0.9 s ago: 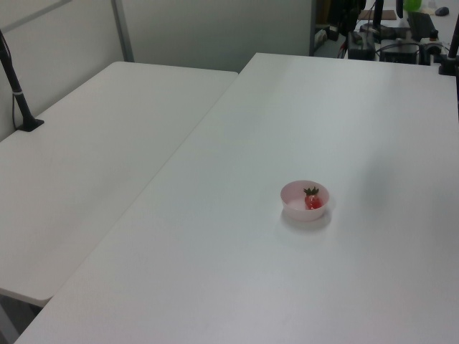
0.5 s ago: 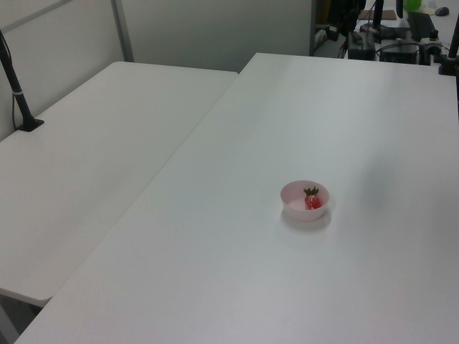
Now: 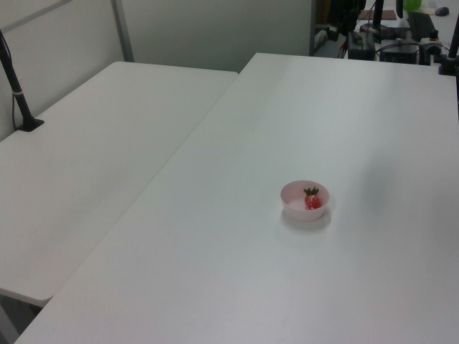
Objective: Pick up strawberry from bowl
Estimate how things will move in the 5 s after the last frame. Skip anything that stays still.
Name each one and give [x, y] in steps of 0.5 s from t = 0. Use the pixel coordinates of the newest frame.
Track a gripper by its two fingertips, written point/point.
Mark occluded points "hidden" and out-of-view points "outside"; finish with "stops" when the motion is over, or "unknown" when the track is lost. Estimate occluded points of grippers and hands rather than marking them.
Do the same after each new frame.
red strawberry: [313, 200] [313, 200] [313, 200] [313, 200] [313, 200] [313, 200] [311, 201] [305, 203] [301, 199] [314, 175] [326, 153]
gripper: [350, 30]/[333, 41] [347, 36]/[336, 48] [342, 93]/[338, 108] [338, 142]/[317, 157] [328, 181]/[298, 190] [317, 198]/[293, 203] [320, 199]/[290, 207] [311, 205]/[291, 210] [304, 200]/[289, 204] [311, 181]/[297, 187] [327, 144]/[319, 153]

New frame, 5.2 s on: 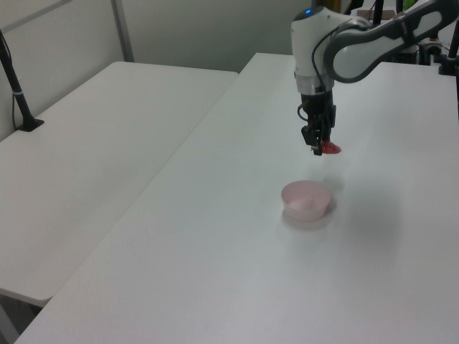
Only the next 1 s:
red strawberry: [328, 148] [322, 169] [321, 173]
gripper: [326, 147]/[318, 155] [326, 158]/[313, 172] [323, 123]/[307, 139]

